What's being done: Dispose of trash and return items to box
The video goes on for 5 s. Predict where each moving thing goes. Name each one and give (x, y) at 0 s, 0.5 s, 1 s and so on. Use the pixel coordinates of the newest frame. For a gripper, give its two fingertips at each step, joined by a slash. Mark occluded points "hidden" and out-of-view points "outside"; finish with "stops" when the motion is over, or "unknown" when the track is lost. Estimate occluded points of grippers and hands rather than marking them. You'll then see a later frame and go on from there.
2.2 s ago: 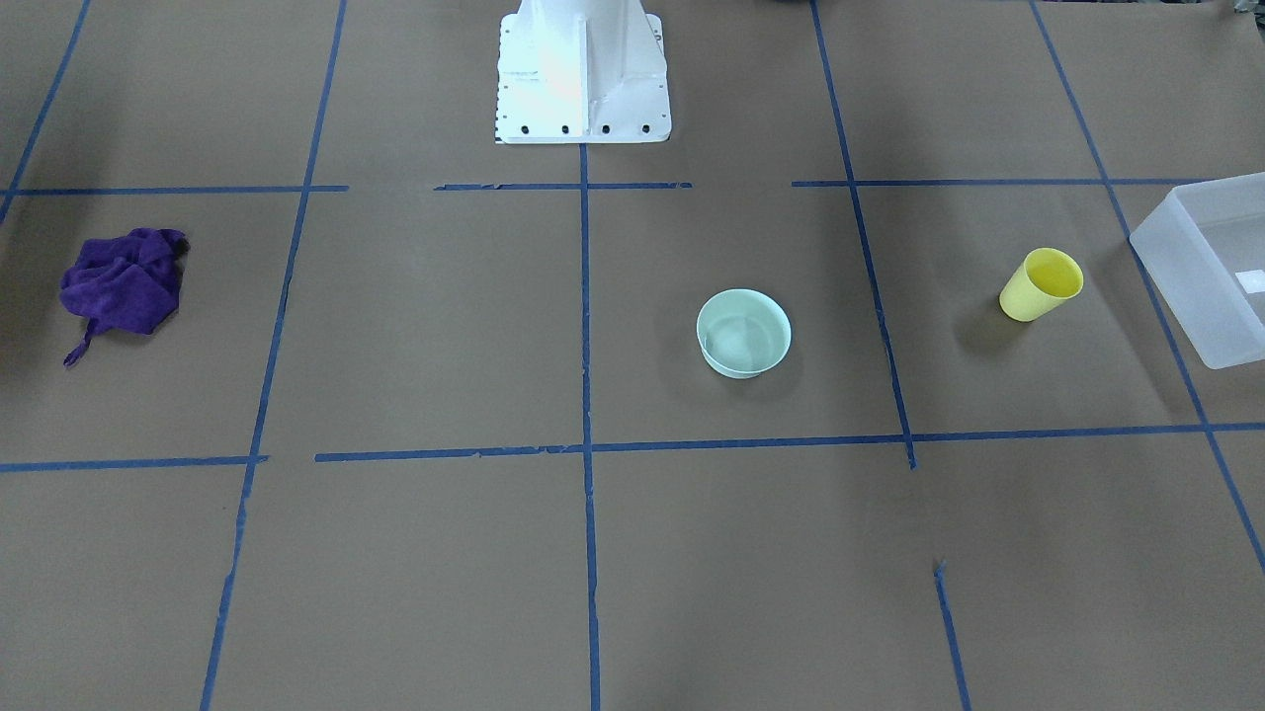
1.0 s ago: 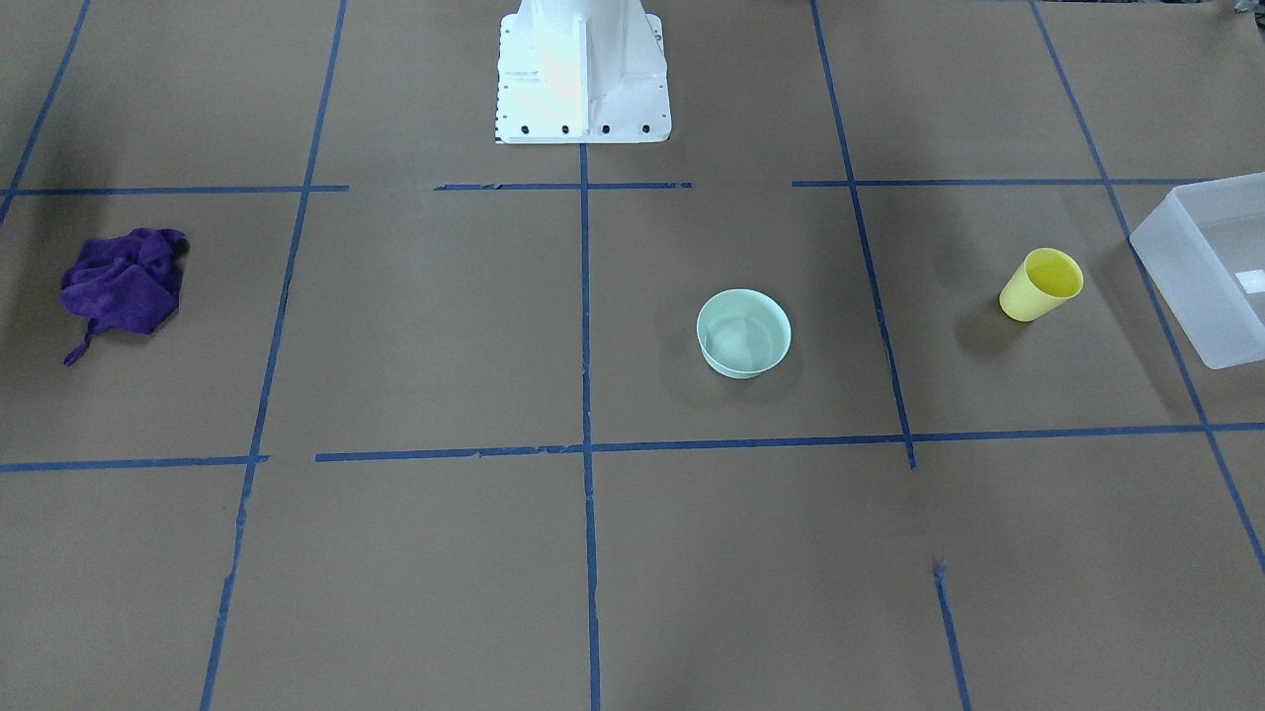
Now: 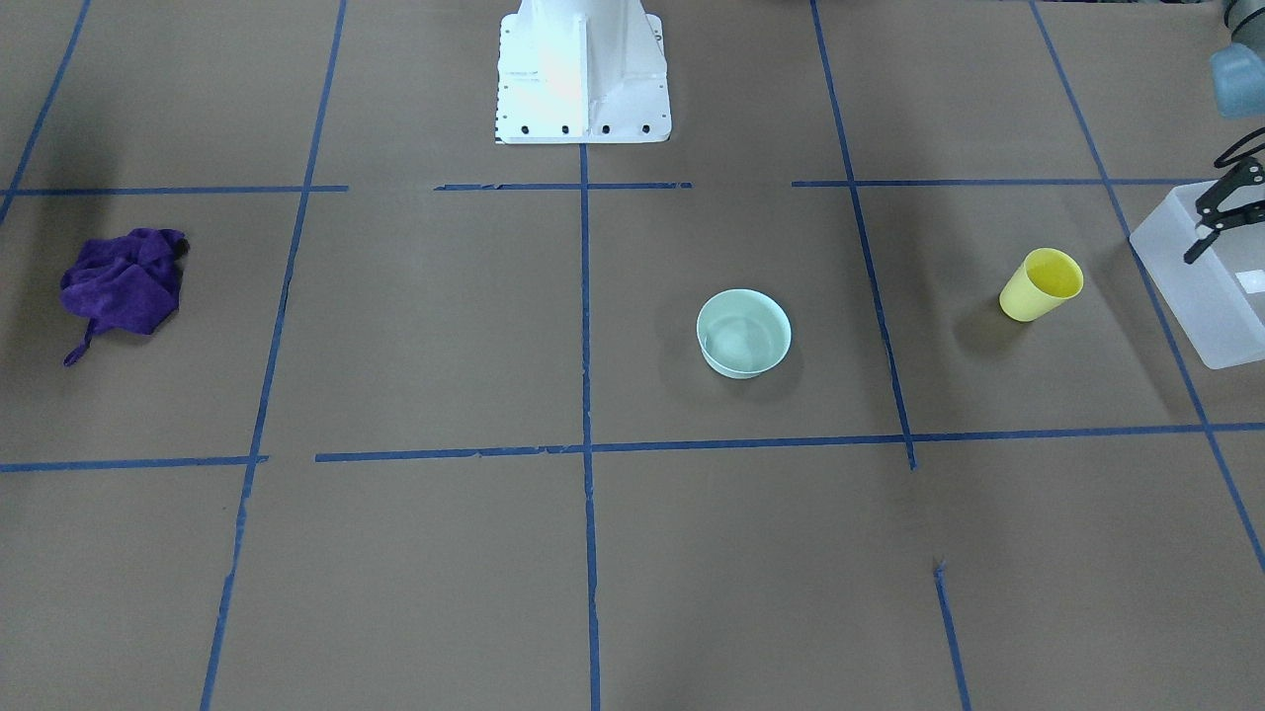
yellow cup: (1040, 284) (1040, 284) (1039, 284) (1036, 284) (1032, 284) (1054, 254) hidden hidden hidden (1241, 231) (1239, 234)
robot's left gripper: outside/(1195, 264) (1174, 305)/(1103, 281) (1114, 295)/(1073, 283) (1097, 288)/(1061, 277) (1066, 288)/(1064, 287) (1078, 263)/(1076, 262) (1206, 250)/(1204, 249) outside outside outside (1260, 239)/(1257, 236)

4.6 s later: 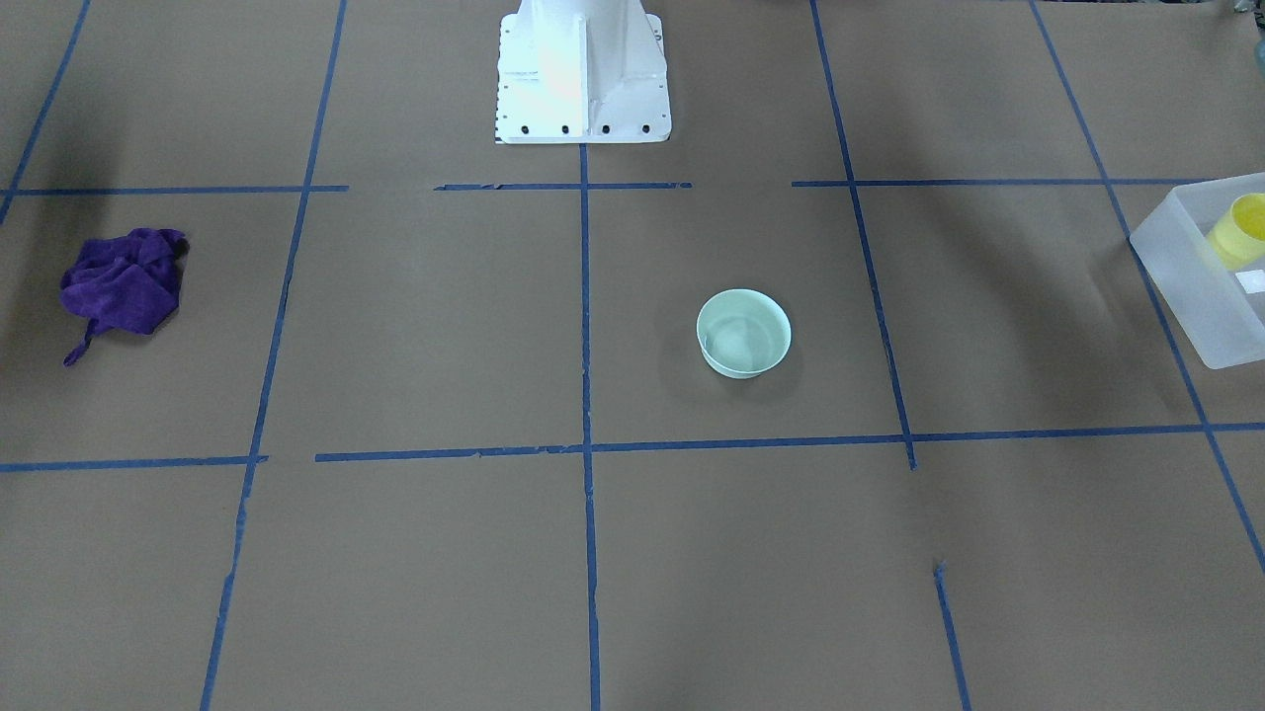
robot's left gripper: outside (1263, 243)/(1248, 232) outside/(1235, 220) outside/(1252, 248) outside/(1259, 259) stops
robot's right gripper: outside outside outside outside (58, 256)/outside (146, 275)/(71, 285) (158, 288)/(101, 295) (116, 291)/(110, 292) outside outside outside

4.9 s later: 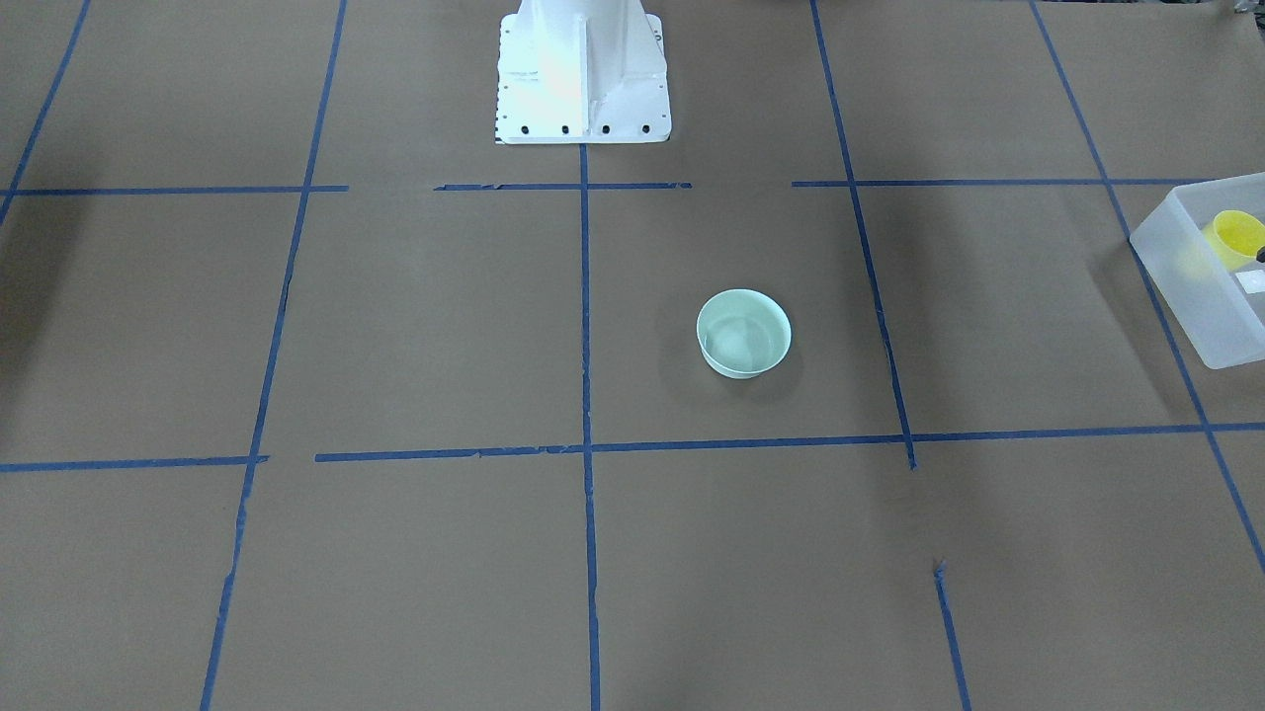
pale green bowl: (743, 334) (743, 334) (743, 334) (743, 334) (743, 334) (743, 334) (743, 334) (833, 322) (1018, 297) (1204, 272) hidden
robot's left gripper: outside/(1261, 261) outside/(1259, 261) (1233, 291)/(1147, 252) (1000, 298)/(931, 277) (865, 319)/(820, 316) (817, 333)/(775, 335) (791, 335)/(777, 336) (795, 313)/(793, 312) (985, 301)/(983, 301) outside outside

